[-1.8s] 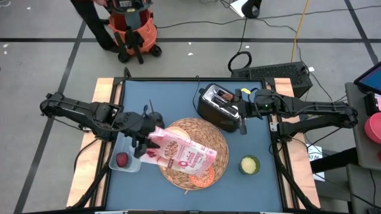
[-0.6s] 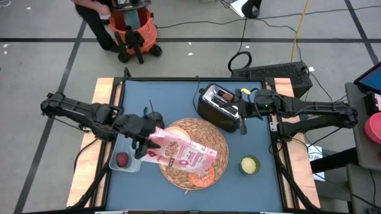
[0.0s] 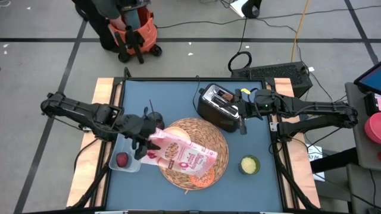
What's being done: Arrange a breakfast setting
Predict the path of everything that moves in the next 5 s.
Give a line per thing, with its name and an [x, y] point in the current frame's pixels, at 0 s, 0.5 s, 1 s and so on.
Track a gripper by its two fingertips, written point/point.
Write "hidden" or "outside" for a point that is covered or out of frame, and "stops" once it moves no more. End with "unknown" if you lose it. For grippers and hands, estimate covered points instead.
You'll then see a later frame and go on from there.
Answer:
pink cereal bag: [179, 153] [179, 153] [179, 153] [179, 153] [178, 153] [177, 155] [177, 154] [180, 150] [183, 145] [187, 131] [193, 111]
robot's left gripper: [161, 142]/[160, 148] [161, 142]/[161, 149] [160, 142]/[160, 148] [160, 142]/[160, 149] [159, 142]/[159, 148] [159, 143]/[159, 149] [160, 142]/[159, 148] [161, 141]/[161, 147] [163, 136]/[162, 143] [167, 123]/[166, 131] [168, 107]/[168, 116]
robot's right gripper: [221, 121]/[219, 107] [221, 121]/[219, 107] [221, 121]/[219, 107] [221, 121]/[219, 107] [221, 121]/[219, 107] [221, 121]/[219, 107] [221, 121]/[219, 107] [222, 121]/[220, 107] [226, 119]/[225, 105] [228, 109]/[230, 95] [223, 111]/[225, 97]

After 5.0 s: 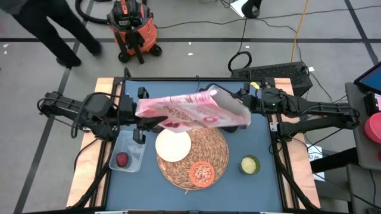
pink cereal bag: [193, 111] [200, 106] [208, 102] [211, 99] [215, 100] [217, 100] [217, 100] [218, 99] [221, 97] [231, 90] [236, 92]
robot's left gripper: [168, 107]/[168, 116] [178, 97]/[179, 106] [183, 97]/[185, 107] [183, 98]/[185, 107] [186, 97]/[188, 106] [190, 98]/[192, 107] [191, 98]/[192, 107] [191, 97]/[193, 109] [191, 94]/[196, 114] stops
robot's right gripper: [223, 111]/[225, 97] [211, 115]/[211, 100] [209, 120]/[205, 105] [210, 116]/[206, 99] [204, 117]/[202, 100] [202, 115]/[200, 101] [202, 112]/[200, 104] [201, 112]/[200, 105] [206, 109]/[205, 102] [222, 106]/[221, 99] [230, 109]/[229, 102]

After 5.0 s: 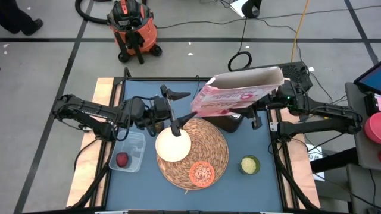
pink cereal bag: [236, 92] [220, 97] [207, 101] [204, 103] [204, 103] [204, 103] [204, 103] [204, 103] [204, 102] [199, 94] [178, 72]
robot's left gripper: [191, 93]/[197, 112] [191, 94]/[197, 112] [192, 101]/[197, 117] [191, 104]/[196, 119] [192, 107]/[195, 116] [193, 110]/[194, 113] [193, 112]/[193, 112] [193, 112]/[193, 112] [193, 111]/[193, 111] [189, 104]/[189, 104] [175, 86]/[175, 86]
robot's right gripper: [230, 109]/[229, 102] [221, 112]/[220, 106] [216, 116]/[215, 111] [218, 119]/[217, 114] [218, 119]/[217, 114] [218, 119]/[217, 114] [218, 119]/[217, 113] [218, 121]/[216, 112] [217, 121]/[216, 106] [219, 116]/[219, 101] [224, 101]/[228, 86]

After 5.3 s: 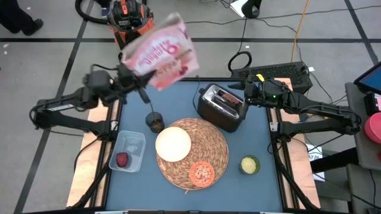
pink cereal bag: [161, 53] [137, 41] [142, 52] [145, 70] [145, 75] [145, 79] stops
robot's left gripper: [156, 69]/[156, 69] [133, 57]/[133, 57] [138, 67]/[138, 67] [141, 83]/[141, 83] [142, 91]/[142, 91] [141, 93]/[141, 93] [139, 92]/[144, 94] [138, 91]/[145, 94] [137, 89]/[145, 93] [137, 81]/[145, 85] [131, 73]/[140, 76]

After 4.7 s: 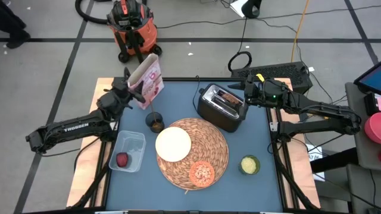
robot's left gripper: [135, 77]/[143, 81] [129, 71]/[137, 74] [122, 67]/[129, 70] [135, 71]/[139, 81] [146, 83]/[148, 94] [152, 85]/[153, 96] stops
robot's right gripper: [224, 101]/[228, 87] [224, 101]/[228, 87] [224, 101]/[228, 87] [223, 101]/[228, 87] [227, 89]/[233, 80] [230, 93]/[237, 86] [227, 100]/[233, 93] [227, 100]/[232, 94] [228, 98]/[231, 95] [229, 98]/[230, 96] [227, 94]/[228, 92]

